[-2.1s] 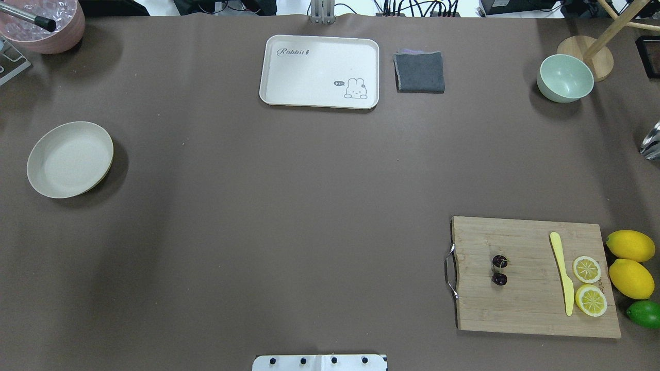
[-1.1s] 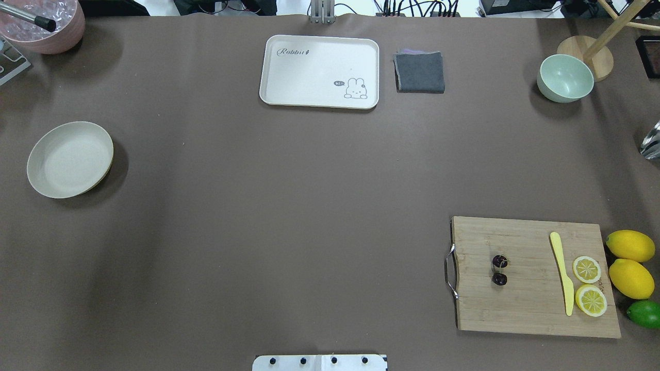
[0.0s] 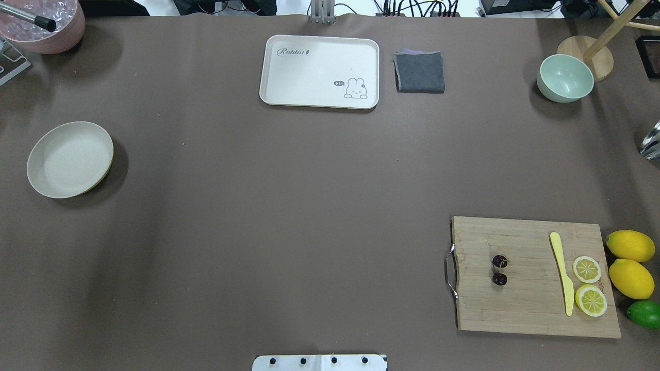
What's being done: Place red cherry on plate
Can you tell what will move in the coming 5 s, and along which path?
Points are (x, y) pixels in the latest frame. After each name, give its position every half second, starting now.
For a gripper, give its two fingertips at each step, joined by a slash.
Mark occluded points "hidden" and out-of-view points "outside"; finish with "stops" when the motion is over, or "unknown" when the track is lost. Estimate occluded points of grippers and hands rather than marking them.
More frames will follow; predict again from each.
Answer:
round cream plate: (70, 160) (70, 160) (70, 160) (70, 160) (70, 160) (70, 160) (70, 165) (68, 145) (66, 108) (150, 103) (239, 132)
robot's left gripper: outside outside outside outside/(19, 146) (17, 151)/(45, 157) (20, 156)/(45, 161) (34, 161)/(44, 163) (34, 145)/(36, 145) (30, 97)/(31, 96) (109, 98)/(111, 97) (210, 149)/(212, 148)

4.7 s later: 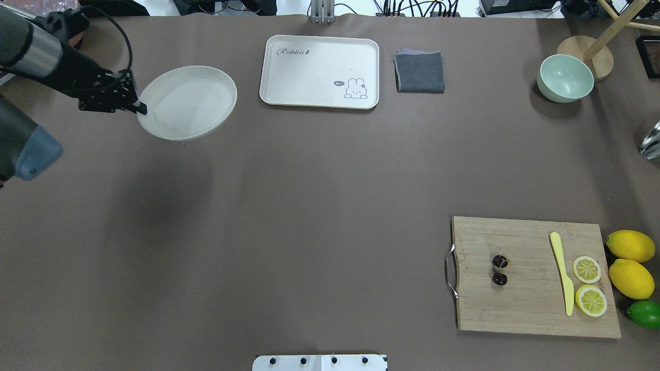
round cream plate: (187, 103) (267, 147) (309, 176) (314, 186) stops
pair of dark red cherries: (500, 270) (500, 270) (500, 270) (500, 270) (500, 270) (500, 270) (500, 270) (500, 270) (499, 269) (479, 260) (424, 233)
robot's left gripper: (144, 112)/(146, 111) (236, 164)/(238, 163) (270, 187)/(272, 186) (271, 194)/(274, 193) (253, 188)/(281, 177) (221, 147)/(255, 136) (207, 134)/(241, 125) (205, 131)/(239, 123) (204, 131)/(239, 123) (203, 132)/(237, 123) (172, 111)/(208, 106)
robot's right gripper: outside outside outside (604, 121)/(644, 120) (504, 166)/(544, 164) (498, 213)/(536, 213) (493, 246)/(531, 250) (486, 261)/(521, 263) (496, 260)/(500, 261) (488, 255)/(490, 255) (425, 225)/(426, 225)

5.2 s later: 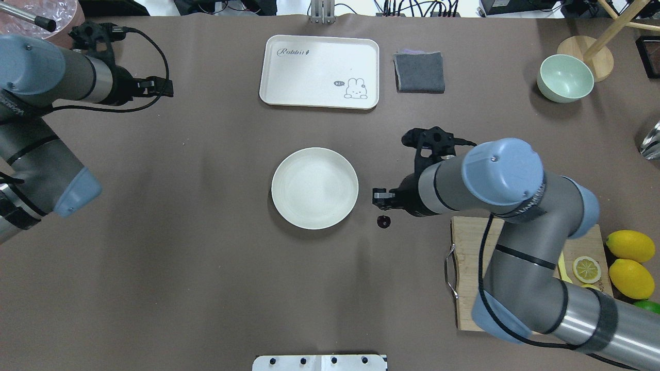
pair of dark red cherries: (384, 213) (328, 186) (311, 186) (315, 182) stops
robot's left gripper: (131, 95)/(168, 92) (5, 78)/(47, 81) outside outside outside outside outside outside outside stops
robot's right gripper: (382, 203)/(383, 203) (325, 175)/(327, 175) (310, 178)/(312, 178) (297, 173)/(316, 175) (332, 148)/(372, 153) (452, 135)/(494, 135) (600, 134)/(641, 126) outside outside outside outside

